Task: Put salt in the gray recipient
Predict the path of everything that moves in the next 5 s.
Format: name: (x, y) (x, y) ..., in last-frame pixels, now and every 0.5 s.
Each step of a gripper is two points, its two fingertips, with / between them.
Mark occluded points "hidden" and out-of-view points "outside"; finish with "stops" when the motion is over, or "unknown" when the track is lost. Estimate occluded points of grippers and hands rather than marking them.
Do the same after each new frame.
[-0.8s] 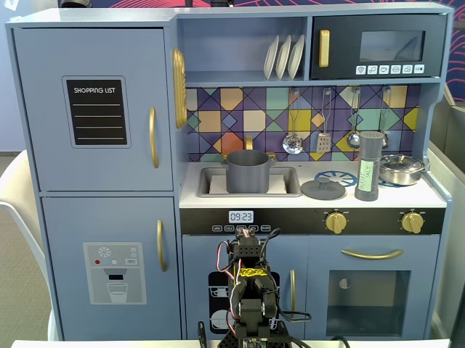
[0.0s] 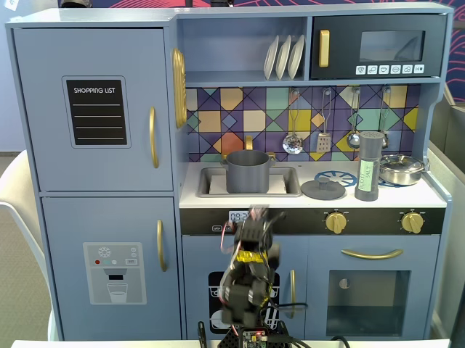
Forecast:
gray salt shaker with green label: (369, 166) (369, 166) (369, 166) (369, 166) (369, 166) (323, 143) (266, 123) (233, 111) (228, 106) (227, 105) (232, 117)
black robot gripper: (264, 240)/(258, 239) (330, 189)/(314, 184) (369, 171)/(346, 167) (387, 167)/(362, 163) (389, 161)/(368, 158) (338, 142)/(318, 134) (274, 128)/(266, 110) (237, 120)/(241, 98) (230, 116)/(239, 97) (227, 115)/(240, 96) (230, 124)/(246, 111)

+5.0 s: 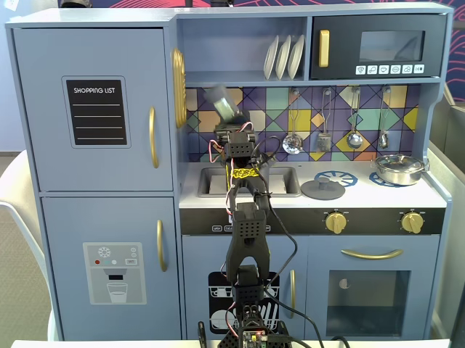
gray salt shaker with green label: (232, 117) (238, 131) (293, 119) (346, 138) (370, 159) (372, 164) stops
black robot gripper: (230, 124)/(246, 111) (233, 136)/(250, 123) (303, 120)/(292, 109) (363, 134)/(341, 128) (387, 152)/(366, 150) (389, 158)/(368, 155) (390, 159)/(368, 157) (389, 162)/(364, 159) (313, 176)/(295, 170) (288, 203)/(275, 199) (262, 229)/(255, 228)

